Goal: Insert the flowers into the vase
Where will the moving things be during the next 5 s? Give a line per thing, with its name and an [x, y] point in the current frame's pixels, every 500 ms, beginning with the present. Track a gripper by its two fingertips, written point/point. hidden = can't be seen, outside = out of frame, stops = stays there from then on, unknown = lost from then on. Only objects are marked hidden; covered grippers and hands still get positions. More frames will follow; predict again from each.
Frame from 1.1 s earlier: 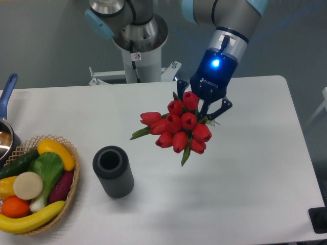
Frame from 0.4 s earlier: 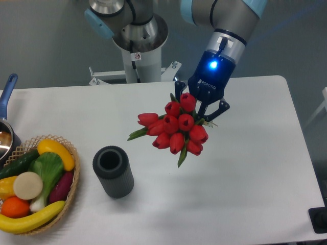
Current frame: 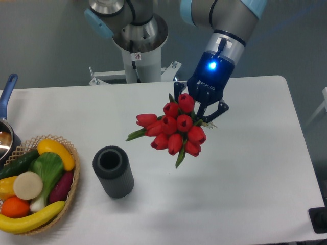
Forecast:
red tulip bouquet: [173, 128] [155, 129] [126, 111] [86, 102] [69, 111] [72, 125] [82, 141] [87, 150] [89, 153] [97, 154] [109, 155]
gripper: [188, 135]/[179, 130] [173, 142]/[164, 136] [138, 132]/[130, 124] [95, 123]/[89, 114] [75, 133]/[70, 123] [81, 142]/[75, 132] [89, 156]/[84, 147] [93, 162]/[88, 153] [96, 164]/[91, 155] [102, 172]/[93, 155] [116, 176]/[99, 148]

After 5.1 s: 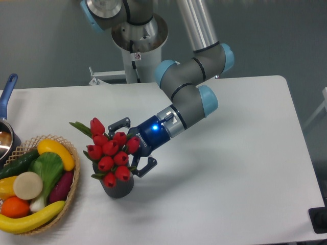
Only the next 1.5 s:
gripper: [118, 177]/[101, 149] [136, 172]/[117, 147] [199, 146]/[172, 130] [239, 109]/[211, 101]

